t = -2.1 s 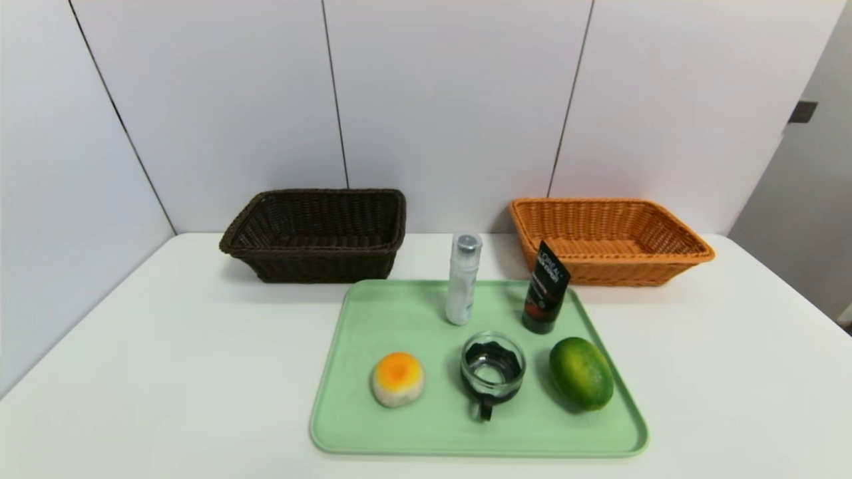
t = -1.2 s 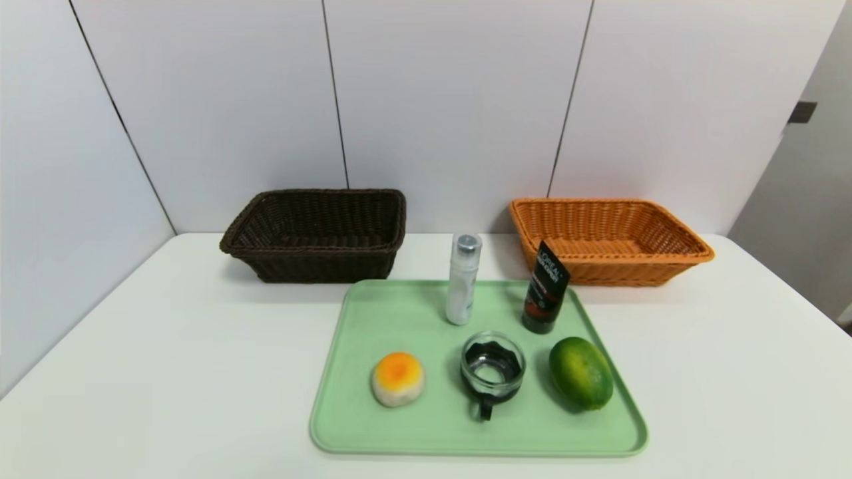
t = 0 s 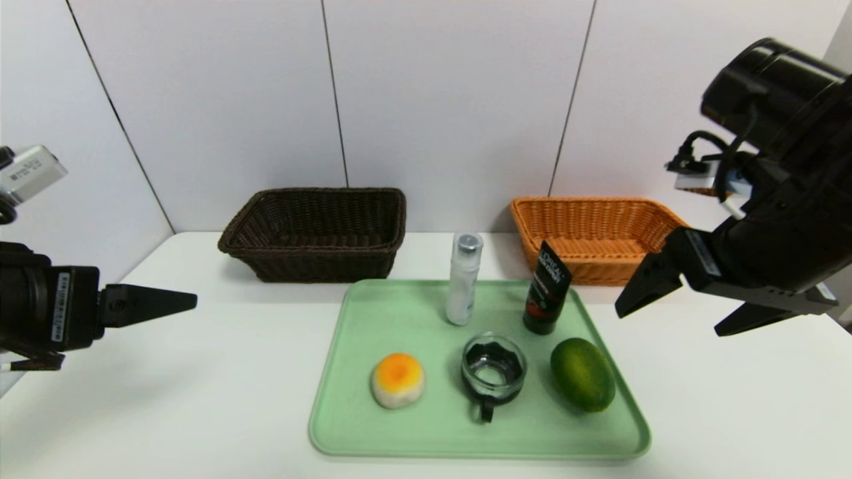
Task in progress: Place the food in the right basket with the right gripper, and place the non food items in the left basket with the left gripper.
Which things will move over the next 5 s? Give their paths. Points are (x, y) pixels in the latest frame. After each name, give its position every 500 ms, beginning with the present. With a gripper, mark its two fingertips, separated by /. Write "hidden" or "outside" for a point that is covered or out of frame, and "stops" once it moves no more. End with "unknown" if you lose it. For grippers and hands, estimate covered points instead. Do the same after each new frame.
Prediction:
green lime: (582, 374) (582, 374) (582, 374) (582, 374) (582, 374) (582, 375) (586, 374) (618, 341) (643, 279) (628, 219) (613, 183)
left gripper: (197, 301)/(190, 299) (216, 317)/(209, 316) (219, 322)/(213, 321) (222, 327)/(215, 326) (226, 329)/(220, 328) (231, 331)/(224, 330) (229, 331)/(222, 329) (225, 328)/(218, 327) (229, 319)/(223, 317) (247, 300)/(240, 298) (263, 286)/(257, 284)
right gripper: (618, 313)/(718, 333) (577, 358)/(680, 375) (561, 360)/(660, 377) (548, 359)/(642, 377) (548, 362)/(628, 378) (548, 365)/(614, 379) (552, 363)/(616, 378) (579, 325)/(652, 345) (604, 259)/(679, 284) (600, 200)/(654, 225) (594, 166)/(632, 191)

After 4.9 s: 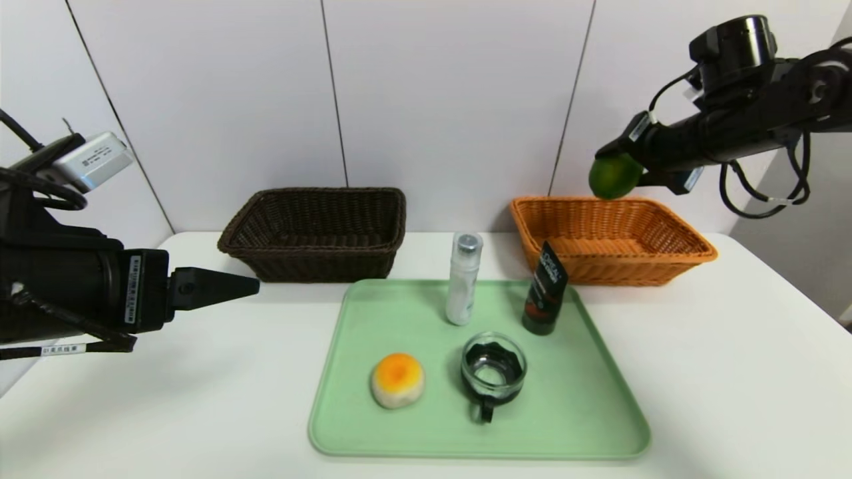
green lime: (616, 174) (602, 206) (598, 222) (598, 230) (598, 237) stops
left gripper: (260, 286)/(253, 285) (274, 285)/(267, 284) (279, 280)/(272, 278) (280, 272)/(274, 271) (282, 264)/(275, 263) (324, 277)/(318, 274) (382, 298)/(375, 293) (437, 319)/(430, 312) (465, 346)/(447, 338) (487, 369)/(460, 360) (488, 373)/(459, 362)
right gripper: (596, 157)/(636, 182) (586, 189)/(621, 213) (590, 188)/(630, 215) (600, 171)/(650, 202) (611, 154)/(670, 190) (647, 196)/(693, 223) (692, 261)/(717, 272) (734, 322)/(740, 319) (737, 337)/(742, 334) (739, 350)/(745, 347) (744, 355)/(750, 353)

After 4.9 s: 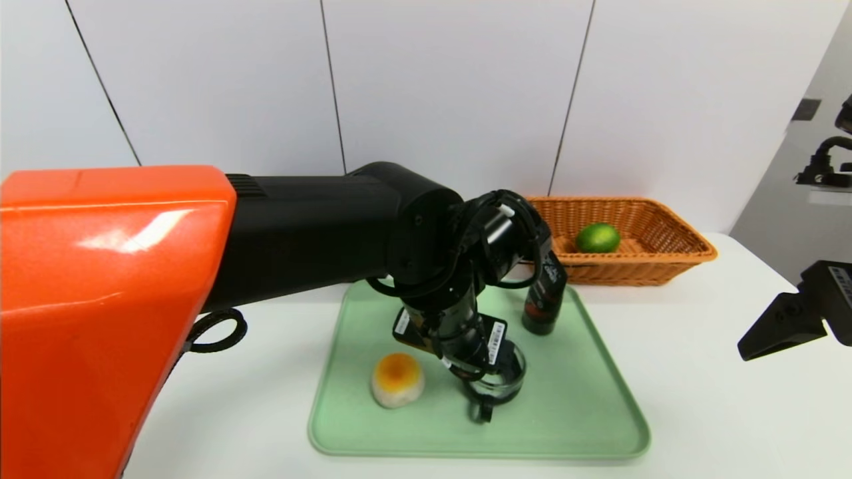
glass cup with black handle: (493, 371) (493, 371) (493, 371) (490, 373) (507, 373) (462, 288) (368, 148) (304, 162) (288, 203) (289, 214) (296, 228)
left gripper: (487, 373)/(459, 362) (488, 373)/(458, 362) (488, 374)/(458, 364) (478, 374)/(460, 367) (490, 371)/(478, 365) (445, 286)/(435, 285) (353, 147)/(345, 154) (296, 161)/(289, 168) (281, 204)/(275, 209) (282, 216)/(274, 219) (289, 218)/(270, 224)
right gripper: (741, 355)/(747, 353) (751, 355)/(757, 353) (758, 355)/(763, 353) (768, 355)/(773, 353) (776, 360)/(782, 358) (775, 360)/(780, 357) (768, 355)/(773, 352) (772, 355)/(777, 352) (778, 360)/(783, 357) (771, 357)/(776, 355) (765, 355)/(771, 353)

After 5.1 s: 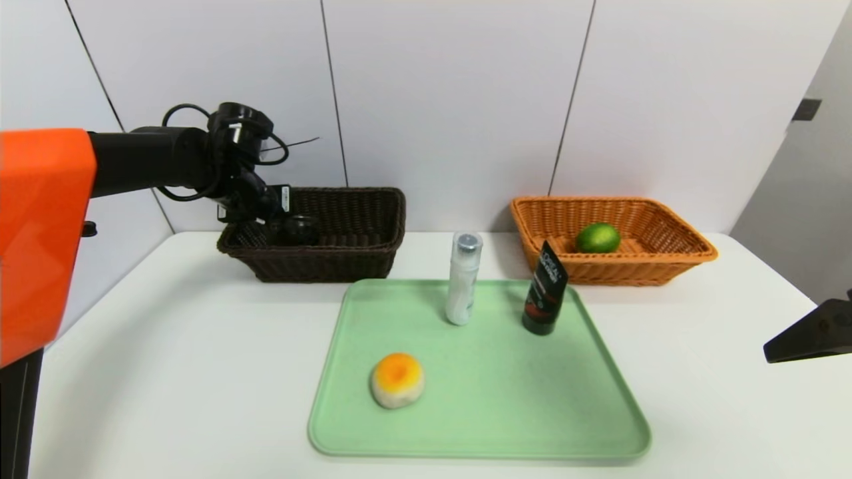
left gripper: (293, 217)/(266, 225) (306, 187)/(272, 196) (267, 226)/(241, 231) (203, 300)/(191, 299) (96, 368)/(89, 367) (43, 406)/(38, 405) (32, 413)/(26, 411) (30, 413)/(25, 412) (28, 414)/(23, 412) stops
right gripper: (765, 355)/(771, 353) (758, 340)/(764, 338) (655, 320)/(694, 337) (503, 297)/(593, 345) (397, 323)/(489, 374) (365, 349)/(440, 389) (364, 360)/(431, 391) (364, 369)/(431, 387) (365, 378)/(431, 383) (370, 379)/(426, 382) (374, 375)/(422, 378)

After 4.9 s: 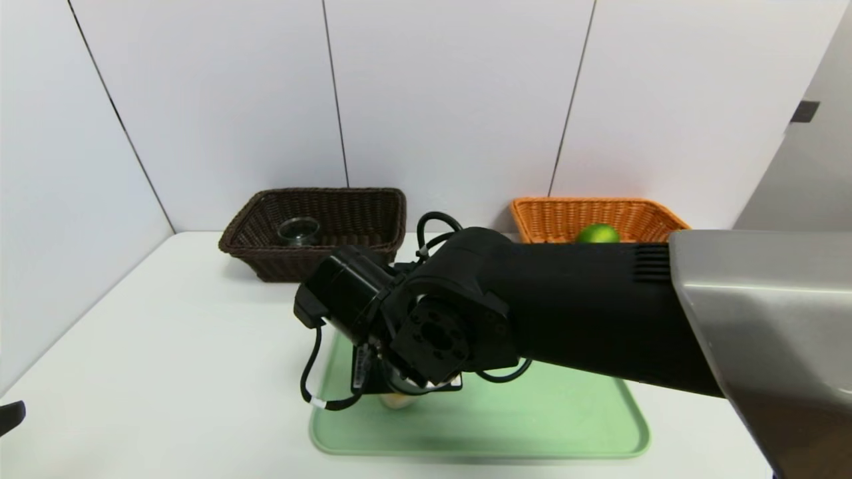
round pastry with yellow top: (398, 381) (398, 349) (415, 239) (557, 155) (631, 161) (650, 201) (646, 216) (648, 225) (648, 243) stops
left gripper: (24, 410)/(19, 408) (16, 415)/(11, 414) (20, 419)/(15, 418) (24, 421)/(19, 420) (26, 421)/(21, 419) (25, 422)/(20, 420) (25, 422)/(20, 420) (26, 425)/(21, 423) (28, 426)/(22, 424) (37, 408)/(31, 407) (103, 362)/(81, 354)
right gripper: (374, 379)/(422, 382) (373, 344)/(422, 348) (398, 226)/(437, 243) (552, 147)/(574, 151) (631, 155)/(645, 155) (646, 194)/(663, 198) (640, 209)/(660, 214) (639, 215)/(661, 221) (625, 211)/(669, 224) (626, 192)/(681, 211) (648, 170)/(719, 193)

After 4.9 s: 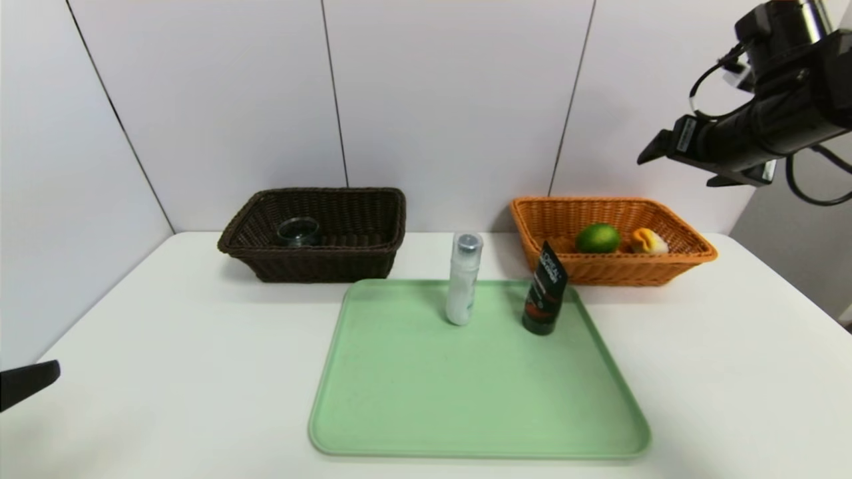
left gripper: (60, 370)/(52, 367) (223, 339)/(163, 317) (323, 329)/(255, 307) (406, 325)/(342, 307) (490, 321)/(429, 306) (488, 297)/(432, 284) (487, 284)/(435, 273) (482, 282)/(441, 274) (477, 281)/(447, 275) (473, 276)/(444, 271) (470, 272)/(441, 267)
right gripper: (638, 162)/(707, 185) (675, 190)/(752, 216) (700, 199)/(782, 218) (722, 202)/(807, 214) (744, 206)/(832, 209) (729, 212)/(812, 214) (726, 218)/(808, 218) (727, 218)/(811, 218) (729, 218)/(813, 218) (733, 222)/(817, 221) (737, 225)/(821, 224)

